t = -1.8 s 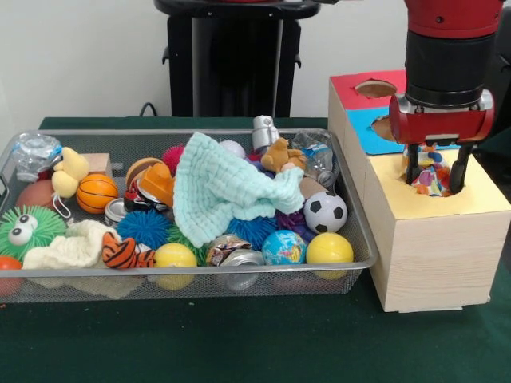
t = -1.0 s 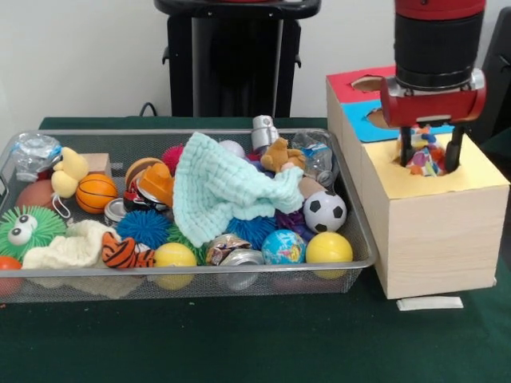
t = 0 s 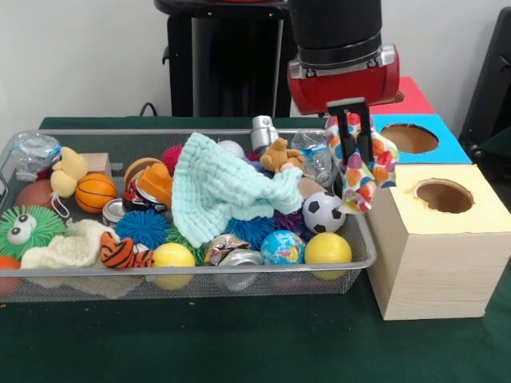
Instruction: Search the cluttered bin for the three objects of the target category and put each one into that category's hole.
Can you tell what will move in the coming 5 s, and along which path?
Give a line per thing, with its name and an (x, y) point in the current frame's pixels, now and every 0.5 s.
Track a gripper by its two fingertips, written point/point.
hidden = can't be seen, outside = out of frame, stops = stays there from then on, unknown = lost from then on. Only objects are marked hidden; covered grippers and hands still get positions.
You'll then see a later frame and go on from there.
polka-dot cloth: (362, 160) (381, 153) (432, 149) (477, 166) (491, 185) (489, 185) (474, 170) (457, 159) (444, 173) (441, 196) (441, 204)
gripper: (355, 166)/(355, 166) (368, 163)/(368, 163) (431, 152)/(431, 152) (503, 174)/(503, 174) outside (506, 209)/(506, 209) (490, 183)/(490, 183) (460, 164)/(460, 164) (444, 180)/(444, 180) (439, 221)/(439, 221) (433, 247)/(433, 247)

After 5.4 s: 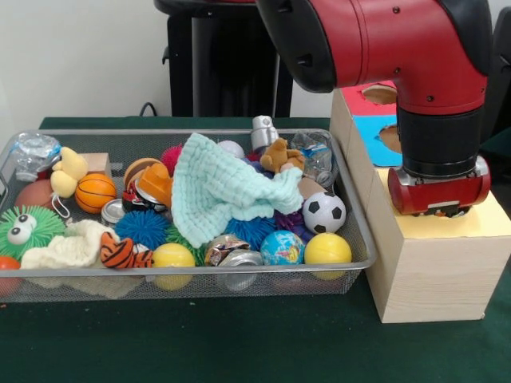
polka-dot cloth: (442, 211) hidden hidden hidden hidden hidden hidden hidden (432, 208) stops
gripper: (437, 257)/(437, 257) (435, 258)/(435, 258) (432, 258)/(432, 258) (430, 258)/(430, 258) (429, 258)/(429, 258) (429, 258)/(429, 258) (434, 257)/(428, 258) (441, 254)/(434, 255) (447, 243)/(441, 246) (453, 237)/(448, 241) (460, 237)/(457, 238)

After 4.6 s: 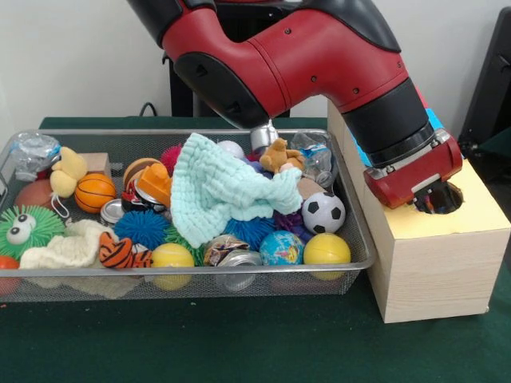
polka-dot cloth: (432, 207) (434, 207) (432, 206) (438, 203) (447, 202) (450, 202) (450, 202) (453, 201) (452, 201) (446, 201) hidden
wooden three-hole sorting box: (412, 199) (418, 199) (415, 199) (416, 199) stops
gripper: (455, 237)/(449, 241) (461, 237)/(461, 237) (461, 237)/(461, 237) (452, 230)/(452, 230) (463, 225)/(463, 225) (463, 225)/(463, 225) (464, 224)/(464, 224) (469, 224)/(468, 224) (469, 224)/(467, 226) (468, 218)/(462, 223) (466, 214)/(456, 222)

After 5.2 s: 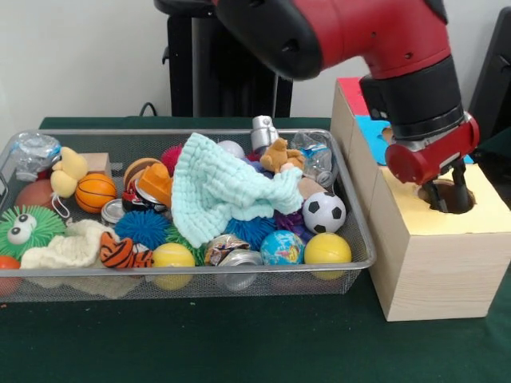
gripper: (461, 216)/(450, 224) (455, 209)/(443, 218) (437, 198)/(424, 204) (437, 209)/(420, 216) (420, 219)/(420, 219) (415, 222)/(415, 222) (415, 220)/(415, 220) (417, 214)/(417, 214) (417, 210)/(417, 210) stops

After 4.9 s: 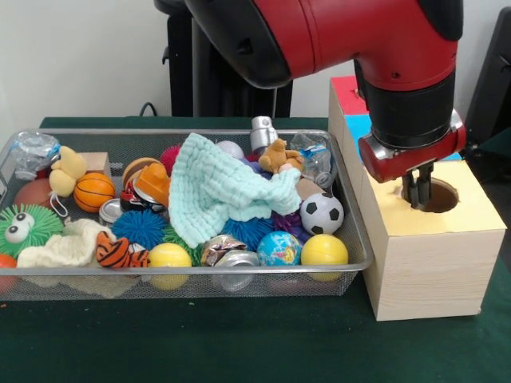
gripper: (416, 208)/(416, 208) (417, 203)/(417, 203) (390, 193)/(390, 193) (375, 188)/(375, 188) (350, 199)/(350, 199) (320, 211)/(320, 211) (263, 204)/(263, 204) (223, 178)/(223, 178) (255, 166)/(255, 166) (307, 162)/(307, 162) (315, 161)/(300, 166)

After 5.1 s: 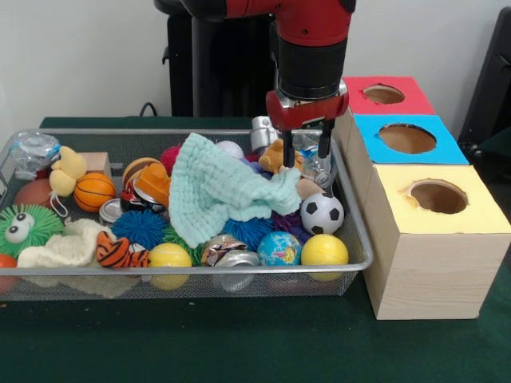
mint green towel: (222, 191) (222, 191) (223, 199) (233, 219) (239, 235) (223, 228) (167, 204) (132, 192) (122, 191) (123, 191) (121, 188)
orange toy building block: (163, 188) (163, 188) (163, 188) (164, 189) (164, 189) (164, 189) hidden (180, 189) stops
gripper: (313, 161)/(303, 165) (317, 163)/(292, 171) (303, 203)/(277, 211) (289, 256)/(263, 262) (294, 282)/(293, 283) (285, 279)/(285, 279) (176, 211)/(176, 211) (101, 163)/(101, 163) (75, 163)/(75, 163) (82, 166)/(82, 166) (70, 146)/(70, 146)

